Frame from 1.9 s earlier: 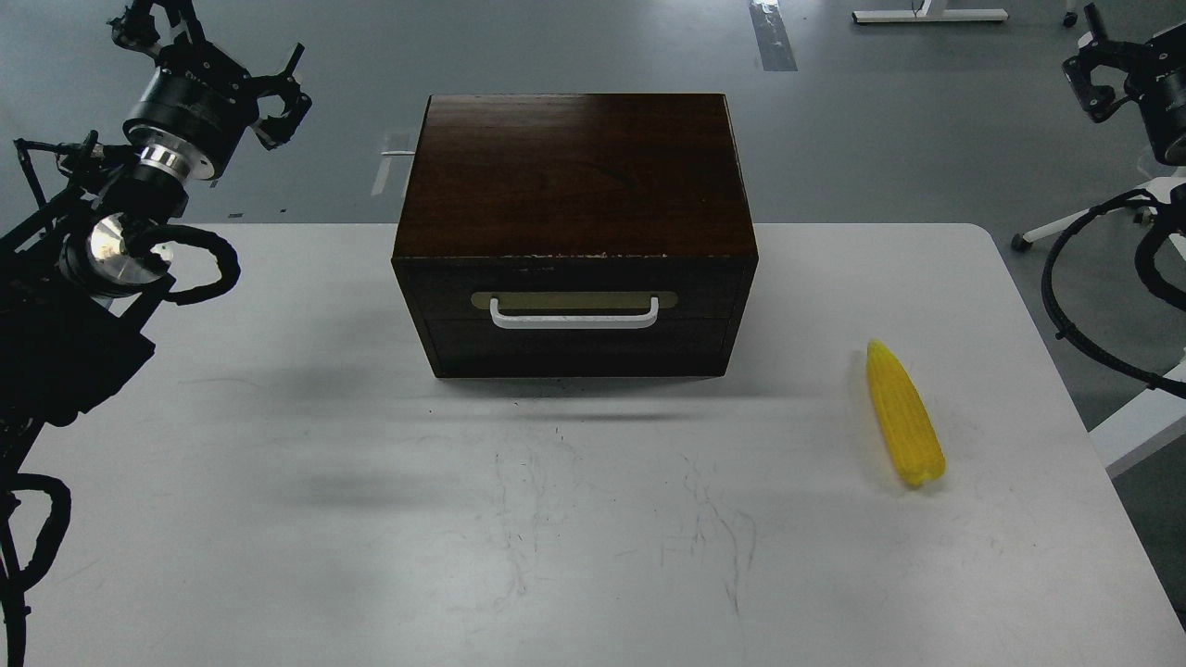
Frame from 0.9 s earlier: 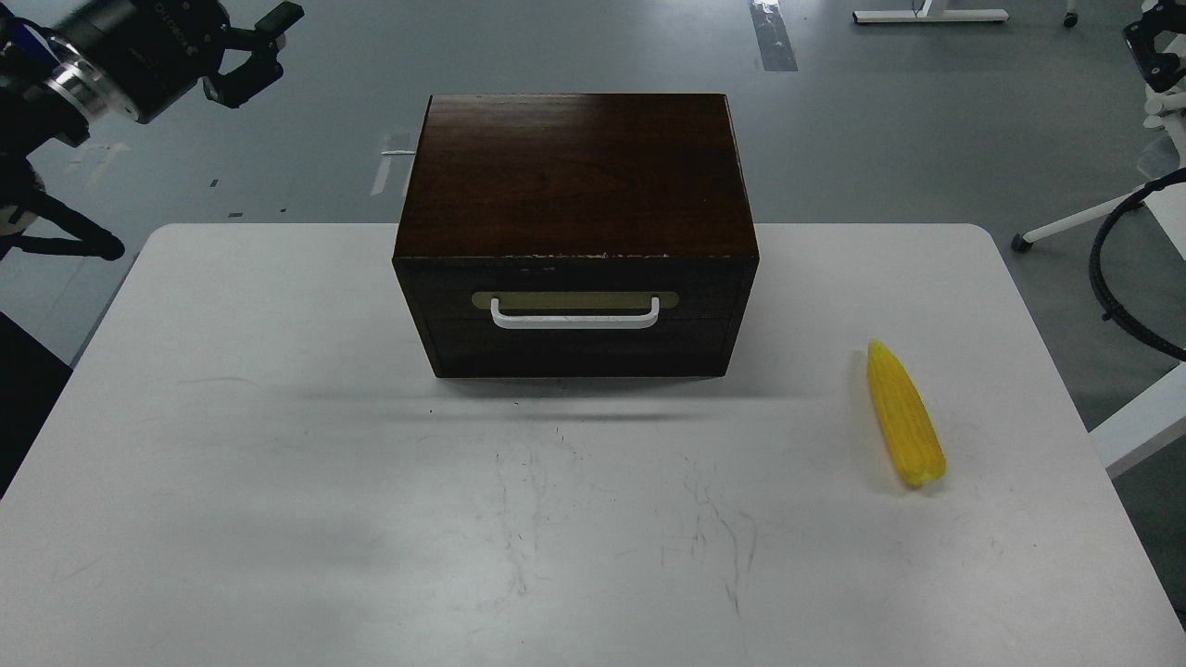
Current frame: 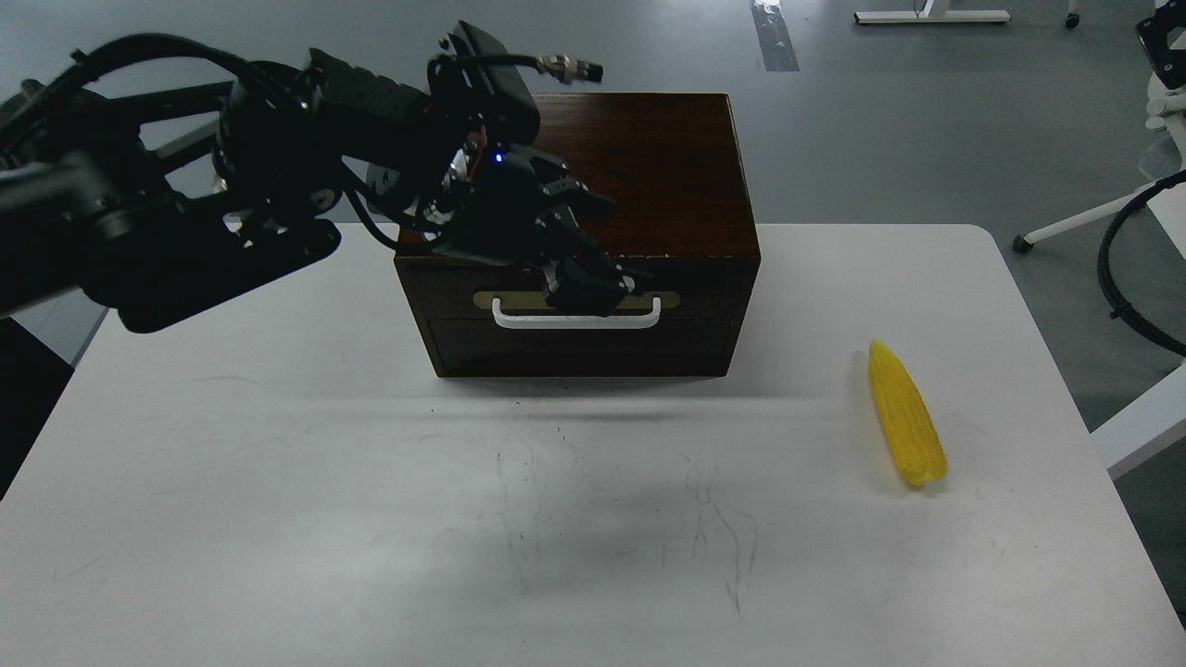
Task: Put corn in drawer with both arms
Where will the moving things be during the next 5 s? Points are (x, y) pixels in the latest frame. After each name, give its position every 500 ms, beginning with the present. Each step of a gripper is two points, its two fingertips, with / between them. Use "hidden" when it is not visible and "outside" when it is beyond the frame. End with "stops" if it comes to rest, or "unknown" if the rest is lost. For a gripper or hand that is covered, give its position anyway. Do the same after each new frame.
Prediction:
dark wooden drawer with white handle: (574, 302) (574, 302) (574, 302) (574, 302) (574, 302) (574, 309) (574, 320) (574, 330) stops
robot's left gripper: (652, 285)/(618, 221) (607, 379)/(593, 306) (575, 398)/(567, 325) (576, 377)/(569, 302) (555, 395)/(551, 322) (563, 417)/(562, 342) (558, 459)/(562, 380) (552, 483)/(559, 402) (553, 500)/(562, 417) (545, 511)/(556, 427) (543, 512)/(554, 428)

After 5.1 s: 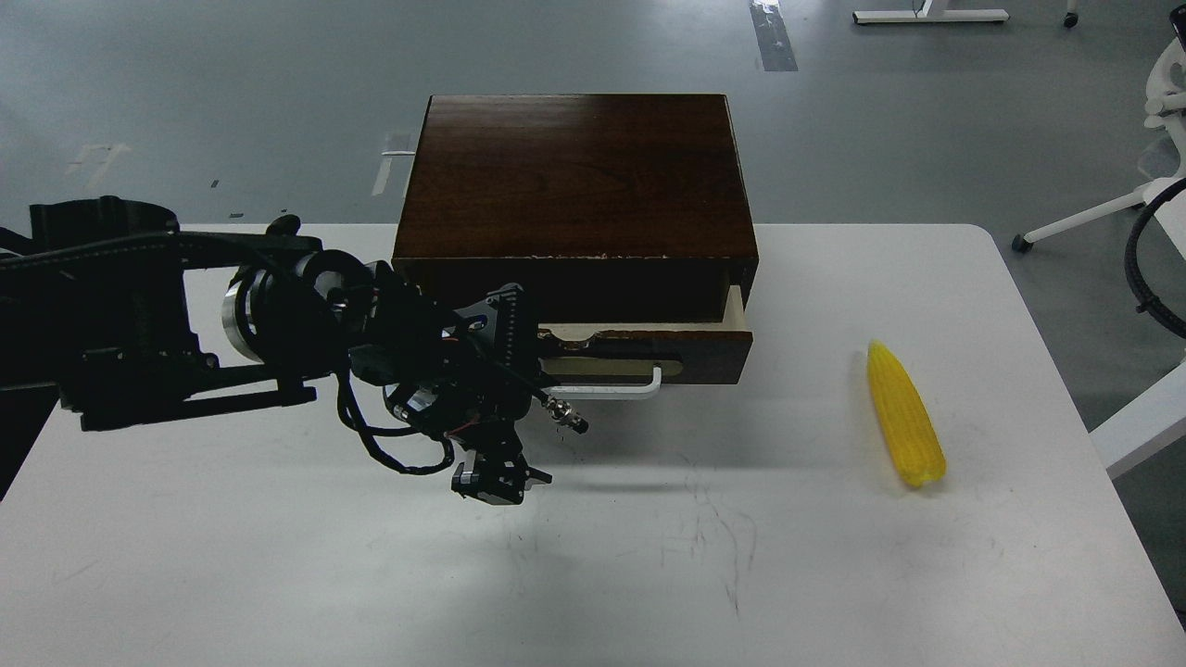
yellow corn cob: (906, 417) (906, 417) (906, 417) (906, 417) (906, 417) (906, 417) (906, 417) (906, 417) (907, 410) (905, 326) (843, 98)
robot's left gripper: (543, 513)/(554, 428) (549, 521)/(560, 437) (566, 481)/(571, 398) (571, 487)/(578, 403) (578, 478)/(587, 392) (667, 346)/(637, 260) outside outside outside outside outside
robot's right gripper: outside outside outside outside outside outside (1073, 28)/(1078, 110) (935, 304)/(997, 317) (906, 381)/(941, 382) (910, 325)/(910, 325) (837, 58)/(837, 58)

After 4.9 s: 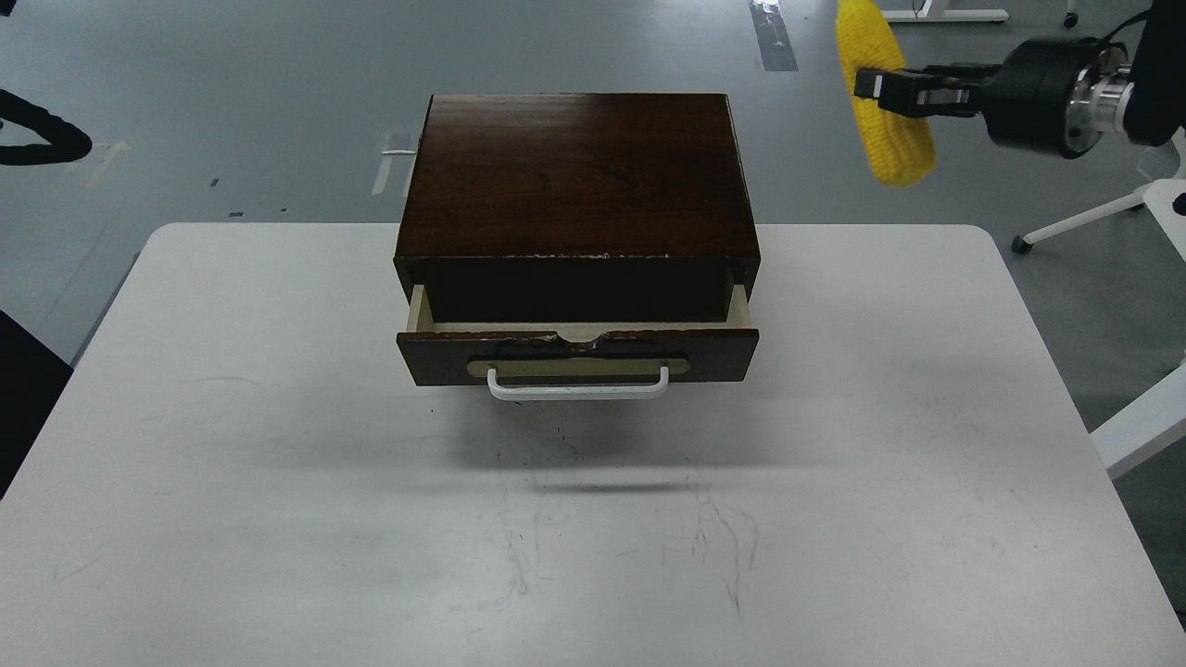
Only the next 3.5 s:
yellow corn cob: (884, 89) (656, 143) (586, 271) (586, 292) (588, 311) stops
robot's right gripper: (884, 63)/(884, 63) (660, 125)/(660, 125) (603, 262)/(603, 262) (604, 302)/(610, 248) (594, 299)/(605, 229) (522, 9)/outside outside outside

